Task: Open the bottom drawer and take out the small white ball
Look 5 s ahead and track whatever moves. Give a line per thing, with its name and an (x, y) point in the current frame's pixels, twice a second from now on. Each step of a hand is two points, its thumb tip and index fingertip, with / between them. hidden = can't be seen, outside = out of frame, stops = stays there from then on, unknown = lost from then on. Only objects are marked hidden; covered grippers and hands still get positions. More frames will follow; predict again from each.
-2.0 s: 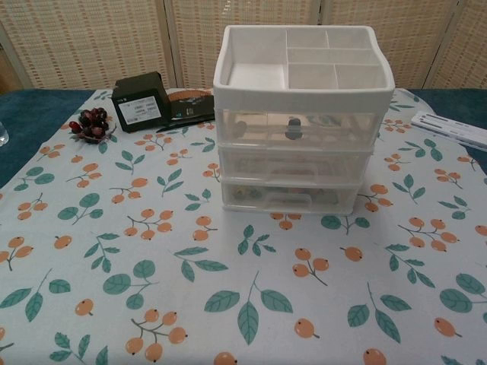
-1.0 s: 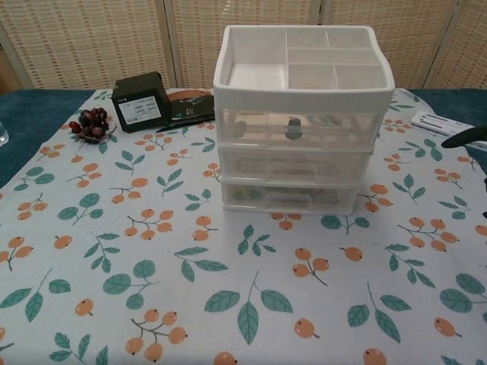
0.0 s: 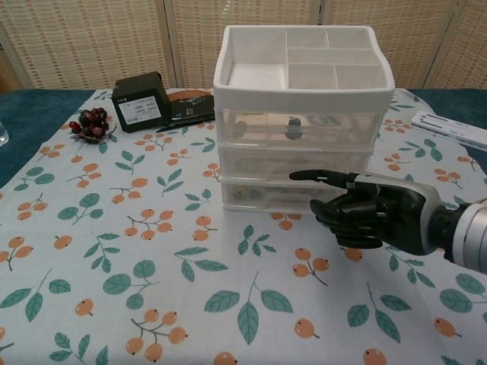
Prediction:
clear plastic drawer: (294, 148) (294, 148) (292, 148) (287, 150) (286, 154) (285, 154) stops
black and silver robot hand: (313, 203)/(291, 176) (300, 200)/(283, 177) (284, 200)/(268, 178) (277, 202)/(260, 180) (278, 207)/(258, 185) (285, 212)/(259, 193) (304, 228)/(271, 198) (353, 200)/(311, 158) (362, 190)/(326, 151) (349, 192)/(313, 157) (338, 198)/(302, 169)

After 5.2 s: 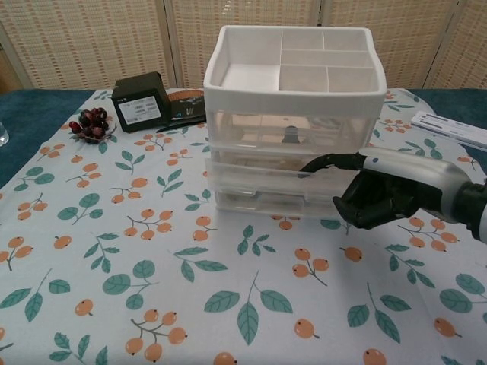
clear plastic drawer: (285, 160) (280, 182) (274, 198) (276, 207) (279, 209) stops
small white ball: hidden (295, 171) (291, 187) (292, 194) stops
small black knob: (291, 138) (288, 155) (284, 169) (284, 175) (285, 176) (285, 176) hidden hidden hidden (285, 176) (285, 176)
black and silver robot hand: (336, 200)/(300, 175) (332, 220)/(292, 200) (331, 245)/(287, 222) (341, 257)/(292, 228) (353, 242)/(299, 204) (350, 192)/(291, 157) (314, 187)/(261, 171) (288, 190)/(244, 191) (296, 194)/(261, 194) (304, 197)/(271, 195) (313, 199)/(280, 195)

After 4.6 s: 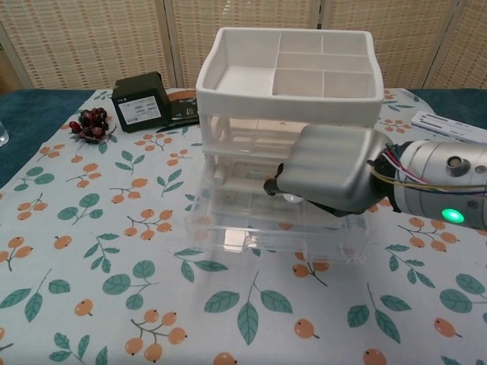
small white ball: (294, 195) (294, 196) (300, 197) (301, 198) (299, 199) (301, 202) (306, 203) (307, 204) (307, 204) (288, 211) (283, 215)
black and silver robot hand: (305, 197)/(272, 194) (315, 200)/(282, 195) (319, 197)/(286, 194) (327, 192)/(295, 190) (335, 193)/(304, 190) (331, 197)/(300, 195) (320, 199)/(287, 196) (332, 199)/(300, 197) (354, 203)/(323, 202) (330, 206)/(299, 204) (302, 192)/(271, 191)

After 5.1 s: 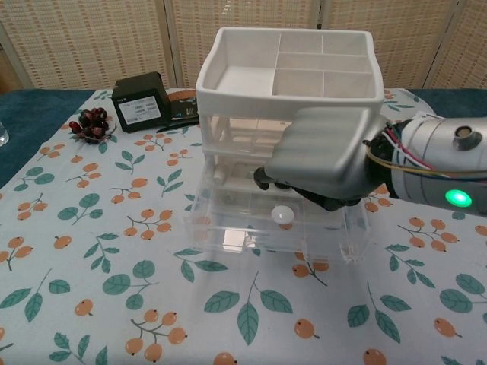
small white ball: (282, 215) (282, 215) (282, 215) (282, 215) (282, 215) (282, 215) (282, 215) (282, 215) (282, 216) (275, 207) (282, 174)
black and silver robot hand: (297, 189)/(265, 188) (270, 167)/(238, 176) (261, 165)/(227, 176) (286, 208)/(224, 168) (306, 221)/(253, 189) (303, 224)/(260, 202) (298, 224)/(266, 208) (298, 224)/(271, 210) (295, 223)/(272, 210) (287, 213)/(266, 201) (295, 183)/(271, 167)

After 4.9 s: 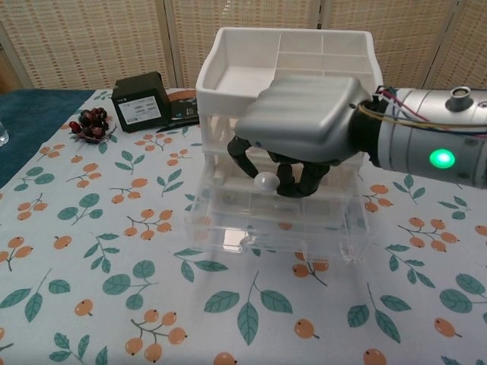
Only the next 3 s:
small white ball: (266, 182) (345, 141) (432, 176) (405, 213) (387, 240) (379, 250) (372, 252)
black and silver robot hand: (279, 191)/(256, 176) (358, 154)/(331, 132) (444, 188)/(418, 165) (414, 224)/(393, 204) (405, 240)/(377, 212) (417, 230)/(375, 189) outside

